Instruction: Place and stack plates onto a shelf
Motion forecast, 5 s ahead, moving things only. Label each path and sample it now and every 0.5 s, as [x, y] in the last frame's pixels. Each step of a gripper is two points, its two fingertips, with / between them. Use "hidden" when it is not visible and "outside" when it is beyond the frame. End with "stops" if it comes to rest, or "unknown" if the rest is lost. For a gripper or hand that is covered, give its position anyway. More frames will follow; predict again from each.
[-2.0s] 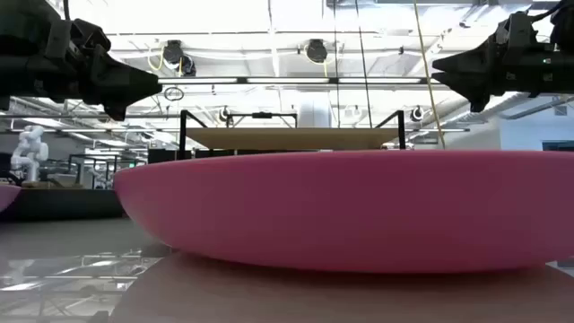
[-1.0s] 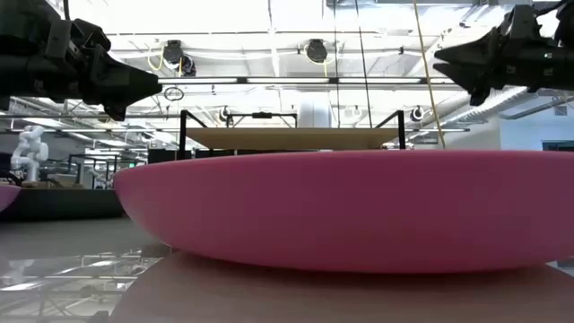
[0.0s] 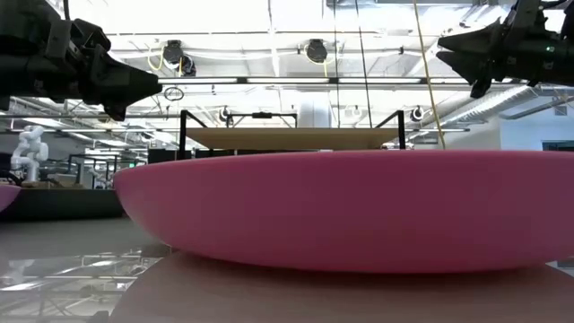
robot's right gripper: [437, 53]/[434, 63] [421, 107]/[422, 112] [426, 156]/[429, 156] [442, 181]/[447, 177] [448, 194]/[451, 191] [439, 184]/[443, 181] [436, 182]/[440, 181] [451, 198]/[454, 195] [447, 195]/[450, 194] [443, 191]/[443, 191] [422, 141]/[422, 141]

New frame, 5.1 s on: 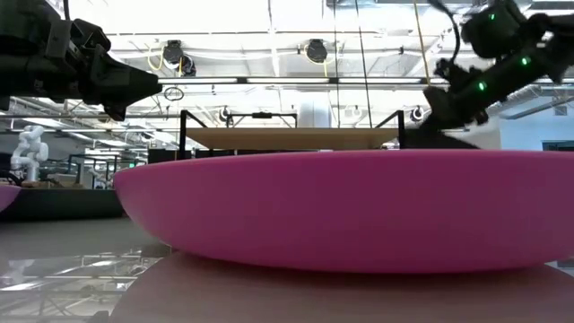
dark green plate: [440, 148] [407, 83] [347, 71] [335, 105] [339, 121] stops
robot's left gripper: [162, 88]/[158, 81] [162, 88]/[158, 81] [162, 88]/[158, 81] [162, 88]/[158, 81] [162, 88]/[158, 81] [162, 88]/[158, 81] [162, 85]/[158, 77] [162, 85]/[158, 77] [164, 70]/[160, 61] [148, 135]/[150, 134] [134, 180]/[137, 182]
robot's right gripper: [418, 127]/[418, 127] [384, 60]/[384, 60] [335, 50]/[335, 50] [323, 98]/[323, 98] [327, 114]/[327, 114] [326, 112]/[326, 112] [325, 111]/[325, 112] [314, 87]/[316, 90] [331, 1]/[330, 10] outside outside/[385, 12]

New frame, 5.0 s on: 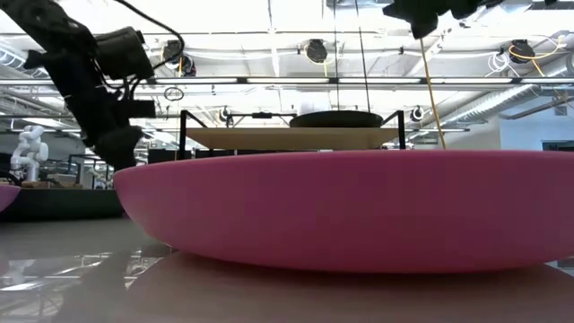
pink plate: hidden hidden hidden hidden [117, 176] [144, 142] [191, 87] [249, 76] [309, 76] [331, 92] [338, 104]
robot's left gripper: [134, 180]/[137, 182] [127, 189]/[130, 193] [124, 190]/[130, 197] [122, 203]/[127, 211] [131, 198]/[131, 198] [149, 133]/[149, 133] [196, 79]/[196, 79] [266, 73]/[266, 73] [312, 75]/[312, 76] [328, 87]/[327, 89] [325, 86]/[325, 92]
robot's right gripper: outside/[385, 12] outside/[398, 3] outside/[401, 9] outside/[402, 9] outside/[402, 6] outside outside outside outside outside outside

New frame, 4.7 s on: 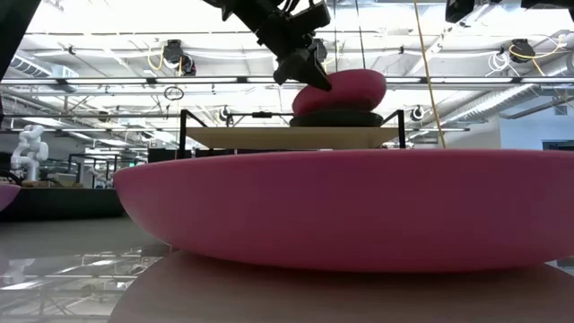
pink plate: [339, 93] [337, 111] stops
robot's left gripper: [329, 87]/[328, 89] [319, 80]/[319, 89] outside [221, 5]/outside [210, 14]/[211, 9] [185, 45]/[187, 41] stops
robot's right gripper: outside outside outside [421, 52]/[414, 61] [463, 158]/[456, 161] [469, 167]/[463, 171] [468, 166]/[463, 170] [467, 167]/[463, 172] [478, 180]/[473, 181] [486, 206]/[481, 203] [476, 202]/[476, 201]

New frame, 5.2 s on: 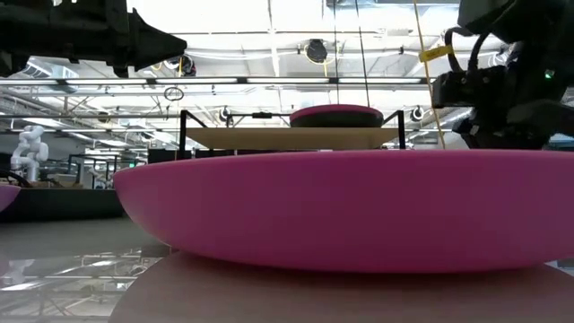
peach plate: hidden [438, 136] [388, 44] [374, 5] [354, 46] [334, 95] [336, 107] stops
robot's left gripper: [184, 48]/[187, 44] [184, 49]/[187, 44] [184, 49]/[187, 44] [184, 48]/[187, 44] [184, 47]/[186, 43] [184, 47]/[186, 43] [184, 48]/[187, 44] [184, 49]/[187, 45] [197, 85]/[198, 83] [221, 130]/[213, 139] [216, 149]/[199, 160]
robot's right gripper: [475, 197]/[475, 197] [457, 105]/[457, 105] outside outside [340, 33]/[340, 33] [323, 92]/[323, 92] [324, 99]/[326, 97] [332, 53]/[334, 53] [375, 4]/[372, 11] [391, 11]/[386, 19] outside

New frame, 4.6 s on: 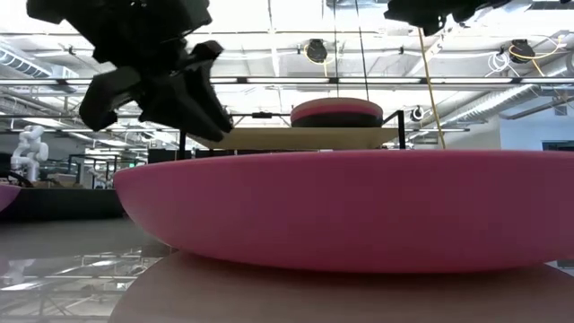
beige plate: hidden hidden hidden hidden hidden [307, 35] [327, 64] [331, 87] [335, 102] stops
robot's left gripper: [228, 130]/[218, 139] [218, 158]/[201, 169] [221, 176]/[206, 185] [223, 207]/[208, 216] [234, 171]/[233, 172] [285, 32]/[284, 32] [309, 75]/[309, 75] [317, 81]/[316, 85] [309, 71]/[308, 83] outside outside
robot's right gripper: [392, 7]/[386, 16] outside outside outside outside outside outside outside outside outside [441, 19]/[429, 30]

